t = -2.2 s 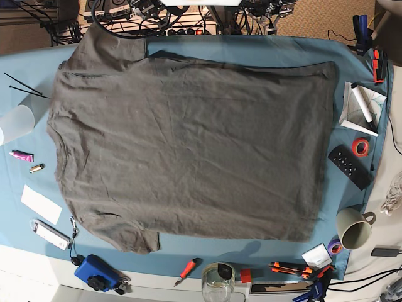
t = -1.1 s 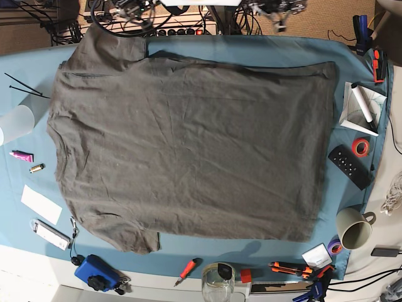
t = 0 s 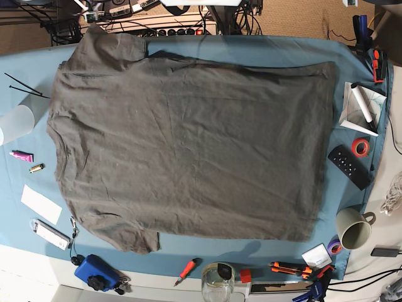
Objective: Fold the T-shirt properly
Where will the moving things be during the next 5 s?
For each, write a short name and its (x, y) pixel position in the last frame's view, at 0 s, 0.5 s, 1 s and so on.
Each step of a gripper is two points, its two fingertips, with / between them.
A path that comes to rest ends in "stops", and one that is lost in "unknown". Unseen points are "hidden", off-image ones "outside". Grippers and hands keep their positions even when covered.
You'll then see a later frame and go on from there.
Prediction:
robot's left gripper: outside outside outside outside outside outside outside (343, 8)/(337, 8) (337, 40)/(324, 39) (340, 72)/(326, 71) (332, 73)/(320, 73)
robot's right gripper: outside outside outside outside (57, 20)/(48, 19) (58, 45)/(50, 43) (79, 54)/(71, 53) (88, 56)/(79, 56) stops

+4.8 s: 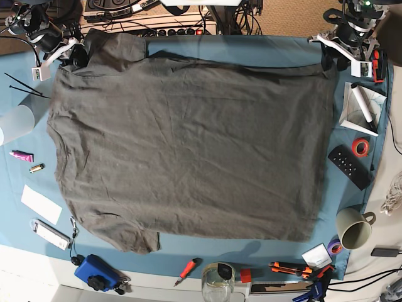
grey T-shirt: (187, 145) (187, 145) (187, 145) (187, 145) (192, 139) (193, 134) (193, 132) (192, 125) (191, 130) (191, 134) (190, 136)
robot's left gripper: (338, 72)/(325, 72) (328, 77)/(317, 77) (320, 80)/(314, 80) (329, 86)/(328, 86) (340, 68)/(339, 68) (339, 60)/(337, 60) (340, 58)/(338, 58) (346, 44)/(345, 44) (351, 65)/(350, 65) (357, 70)/(356, 70) (359, 67)/(357, 67)
robot's right gripper: (90, 54)/(82, 54) (90, 54)/(82, 54) (91, 55)/(83, 55) (88, 53)/(87, 53) (86, 44)/(86, 44) (82, 36)/(81, 36) (66, 45)/(65, 44) (67, 31)/(66, 31) (54, 50)/(54, 50) (75, 64)/(74, 64) (69, 63)/(69, 63)

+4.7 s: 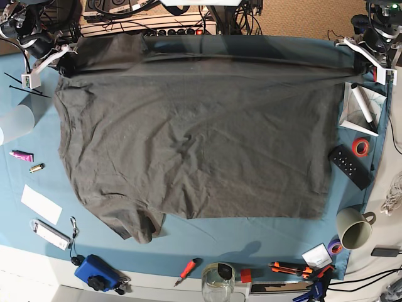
grey T-shirt: (191, 135) (190, 137) (189, 138) (188, 140) (189, 144) (190, 148) (189, 150) (188, 155) stops
robot's left gripper: (362, 74)/(360, 74) (355, 60)/(353, 60) (357, 70)/(356, 70) (343, 82)/(342, 82) (355, 82)/(353, 82) (356, 99)/(355, 99) (347, 112)/(345, 112) (349, 128)/(348, 128) (350, 133)/(350, 133) (336, 123)/(321, 119) (324, 118)/(308, 113)
robot's right gripper: (74, 66)/(73, 66) (54, 59)/(53, 59) (60, 69)/(60, 69) (51, 80)/(50, 79) (61, 89)/(60, 89) (58, 98)/(57, 98) (59, 106)/(59, 105) (69, 121)/(68, 121) (69, 131)/(69, 130) stops

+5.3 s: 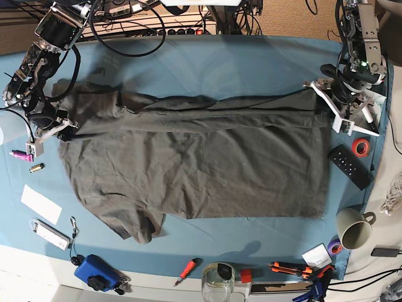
robot's left gripper: (328, 119)/(315, 116) (322, 122)/(308, 119) (316, 120)/(314, 120) (322, 133)/(320, 133) (326, 148)/(325, 148) (327, 156)/(326, 156) (329, 156)/(324, 155) (335, 155)/(316, 150) (321, 124)/(302, 121) (323, 120)/(304, 120) (321, 120)/(304, 120)
robot's right gripper: (71, 130)/(70, 130) (71, 130)/(70, 130) (71, 130)/(70, 130) (71, 130)/(70, 130) (70, 134)/(69, 134) (69, 138)/(68, 138) (71, 150)/(63, 149) (71, 153)/(63, 152) (71, 151)/(63, 149) (71, 150)/(63, 149) (50, 128)/(44, 125)

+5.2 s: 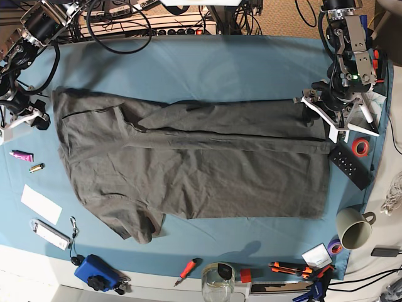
grey T-shirt: (189, 159) (189, 159) (189, 159) (190, 156) (191, 152) (192, 141) (193, 126) (193, 122) (193, 120) (194, 118) (195, 116)
robot's left gripper: (320, 120)/(303, 120) (319, 120)/(302, 120) (313, 119)/(309, 119) (314, 118)/(313, 118) (321, 110)/(319, 110) (330, 98)/(328, 98) (337, 86)/(335, 86) (336, 78)/(334, 78) (338, 73)/(336, 73) (345, 75)/(334, 73) (358, 84)/(346, 81)
robot's right gripper: (51, 122)/(44, 119) (66, 105)/(59, 101) (69, 106)/(66, 104) (58, 107)/(57, 107) (54, 108)/(53, 107) (52, 94)/(51, 93) (48, 76)/(47, 75) (48, 66)/(48, 66) (49, 63)/(48, 62) (50, 63)/(46, 62) (44, 66)/(37, 64)

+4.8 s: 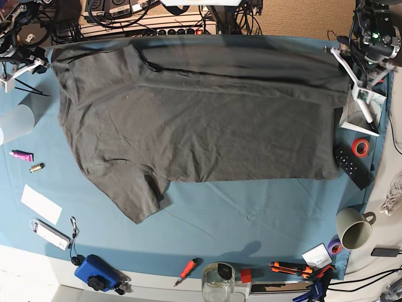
robot's left gripper: (356, 79)/(344, 76) (360, 68)/(347, 65) (371, 80)/(358, 78) (365, 126)/(352, 124) (349, 159)/(337, 157) (317, 166)/(305, 162) (317, 161)/(305, 156) stops
robot's right gripper: (49, 64)/(43, 61) (42, 65)/(36, 62) (42, 66)/(35, 63) (38, 105)/(31, 102) (58, 136)/(50, 135) (78, 192)/(71, 190) (90, 177)/(83, 175) (96, 164)/(95, 164) (97, 160)/(97, 160) (99, 140)/(99, 140) (97, 121)/(97, 121)

